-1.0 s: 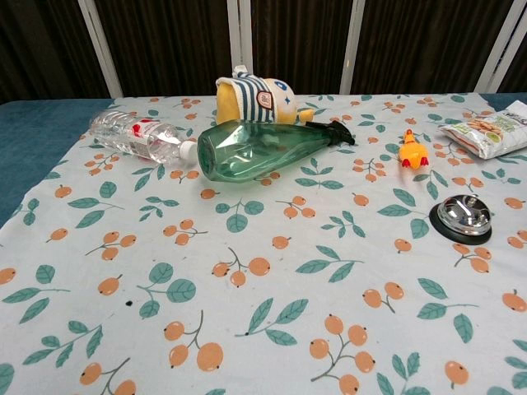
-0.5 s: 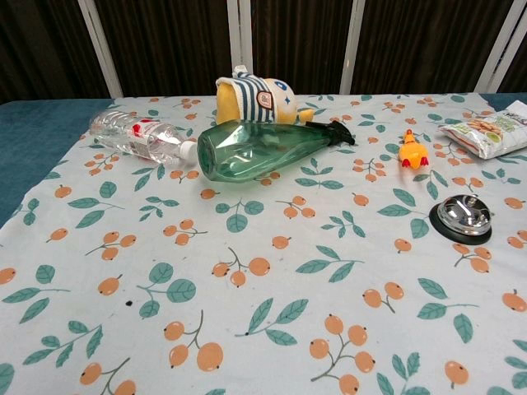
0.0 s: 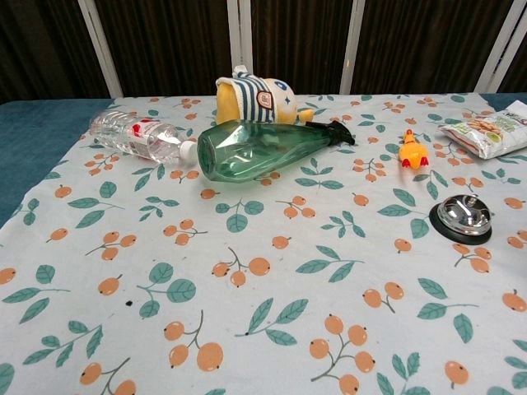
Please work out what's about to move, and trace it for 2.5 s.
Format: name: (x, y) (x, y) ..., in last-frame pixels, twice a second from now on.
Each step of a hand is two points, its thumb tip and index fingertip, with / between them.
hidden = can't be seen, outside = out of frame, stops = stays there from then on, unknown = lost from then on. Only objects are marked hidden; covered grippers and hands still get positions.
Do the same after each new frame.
robot hand with orange fingertip: outside (525, 150)/(487, 118) (509, 190)/(448, 164) (494, 199)/(440, 174) (518, 116)/(466, 88) outside

